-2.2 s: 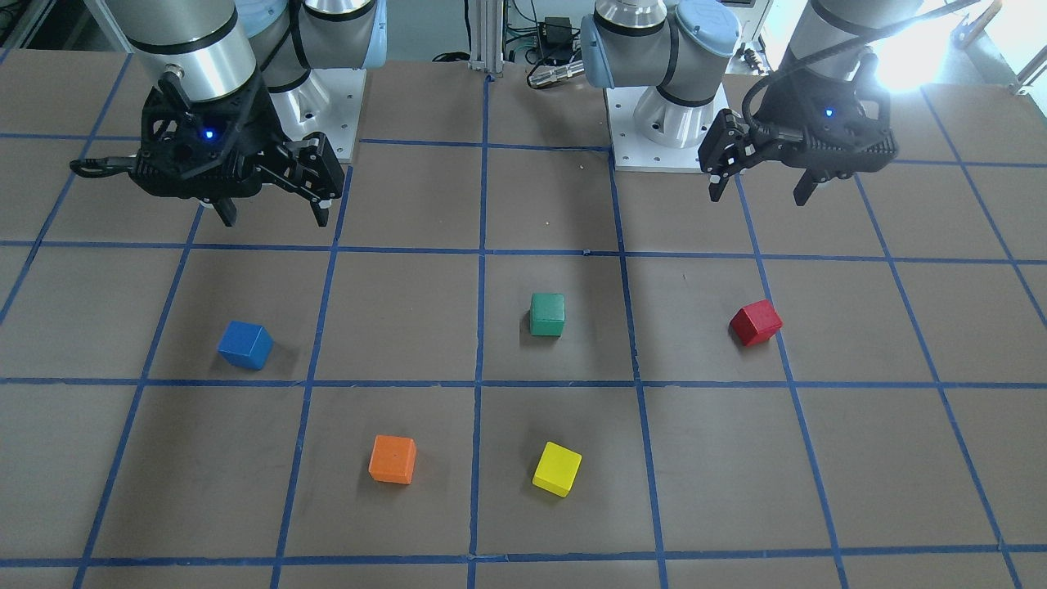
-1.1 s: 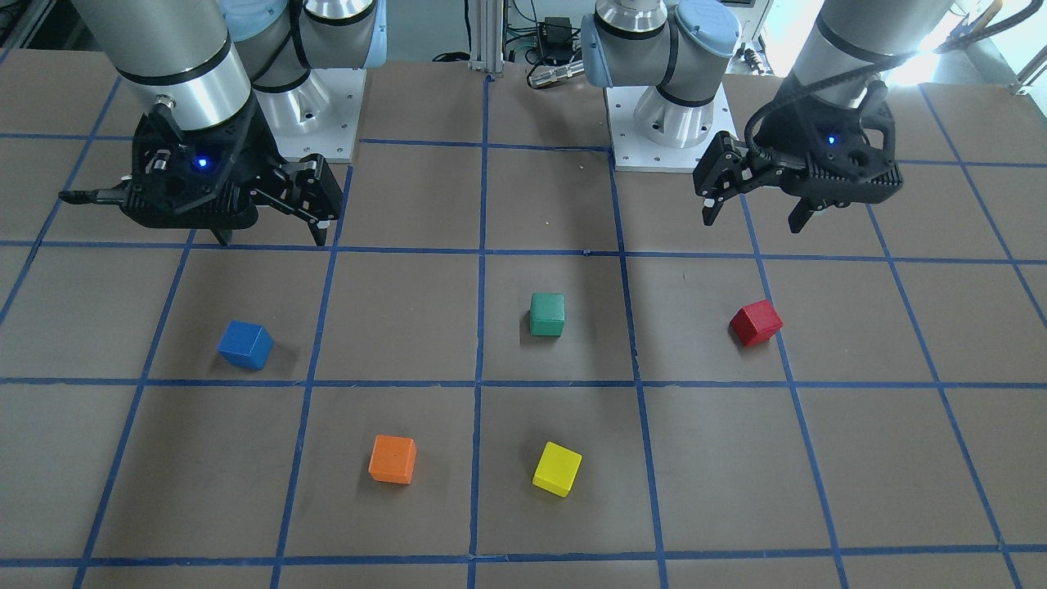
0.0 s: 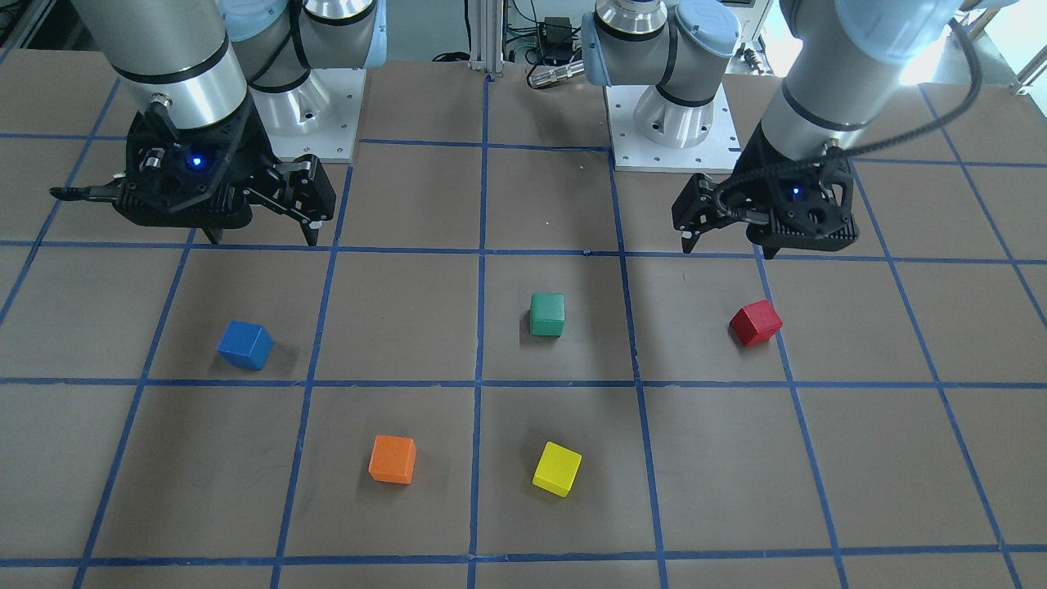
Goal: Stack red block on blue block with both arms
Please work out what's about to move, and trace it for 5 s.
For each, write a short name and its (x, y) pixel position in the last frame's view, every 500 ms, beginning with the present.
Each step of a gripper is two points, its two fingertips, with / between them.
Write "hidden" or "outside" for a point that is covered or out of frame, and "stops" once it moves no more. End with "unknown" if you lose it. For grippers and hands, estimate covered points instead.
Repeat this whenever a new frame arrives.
red block: (756, 322) (756, 322) (756, 322) (758, 323) (765, 326) (756, 332) (651, 352) (552, 365) (472, 352) (442, 347) (442, 348)
robot's left gripper: (762, 254)/(689, 249) (815, 284)/(751, 285) (797, 297)/(743, 300) (783, 305)/(733, 309) (778, 313)/(734, 317) (782, 325)/(750, 327) (712, 349)/(675, 350) (557, 353)/(520, 353) (487, 346)/(452, 345) (463, 342)/(428, 340) (472, 345)/(418, 342)

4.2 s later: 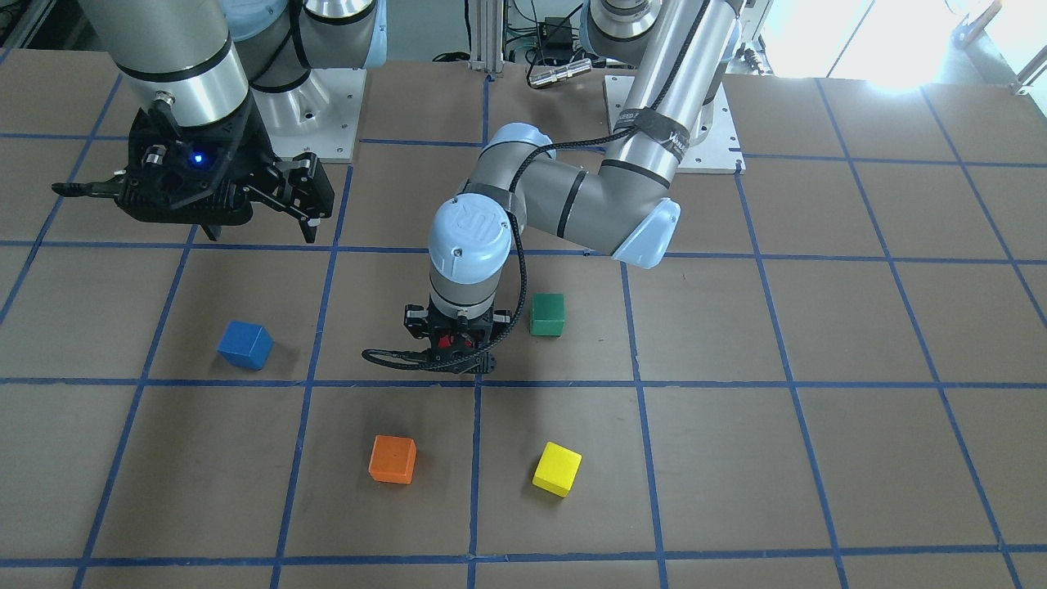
red block: (442, 347) (442, 347) (442, 348) (442, 349) (442, 349) (442, 349) (442, 349) (442, 349) (441, 350) (438, 355) (379, 352)
robot's left gripper: (476, 344)/(442, 342) (461, 344)/(426, 343) (489, 348)/(428, 347) (587, 336)/(522, 336) (684, 290)/(614, 287) (739, 249)/(668, 244) (751, 233)/(678, 232) (765, 258)/(690, 263) stops
robot's right gripper: (309, 235)/(222, 233) (309, 235)/(222, 233) (312, 234)/(226, 232) (362, 244)/(284, 239) (446, 281)/(380, 274) (463, 312)/(403, 304) (467, 331)/(408, 325) (470, 341)/(411, 336) (470, 343)/(412, 338) (459, 349)/(423, 345) (423, 345)/(386, 342)

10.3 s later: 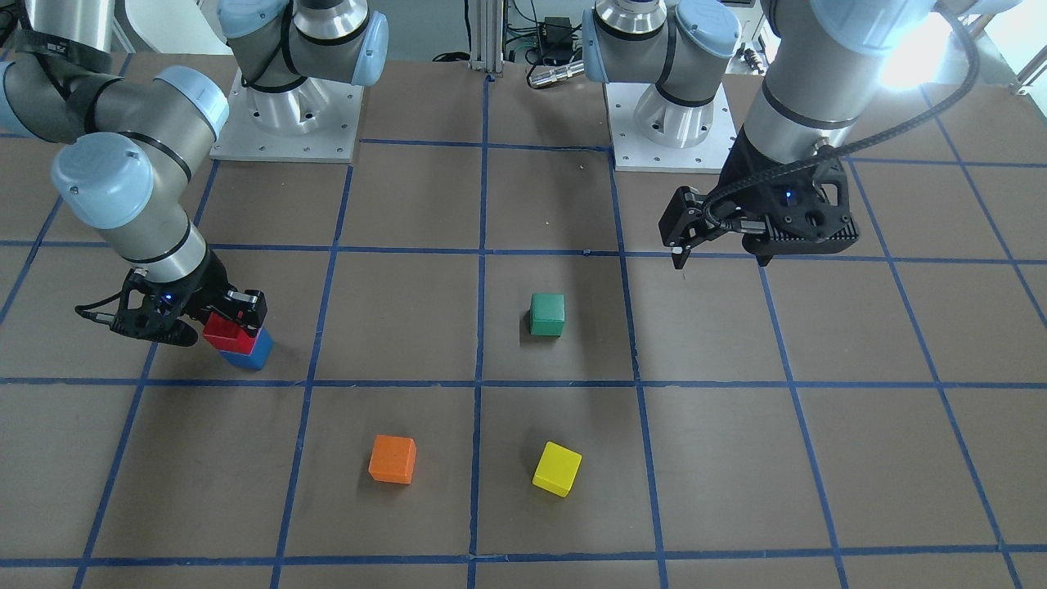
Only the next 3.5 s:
robot's left gripper: (755, 261)/(679, 263) (755, 261)/(679, 263) (754, 261)/(678, 264) (753, 261)/(677, 264) (753, 261)/(677, 264) (744, 257)/(667, 258) (716, 230)/(636, 227) (714, 227)/(634, 223)
robot's right gripper: (254, 331)/(219, 326) (252, 333)/(217, 326) (251, 332)/(216, 325) (254, 332)/(213, 323) (243, 337)/(181, 325) (246, 315)/(169, 305) (319, 242)/(234, 237) (316, 236)/(231, 230)

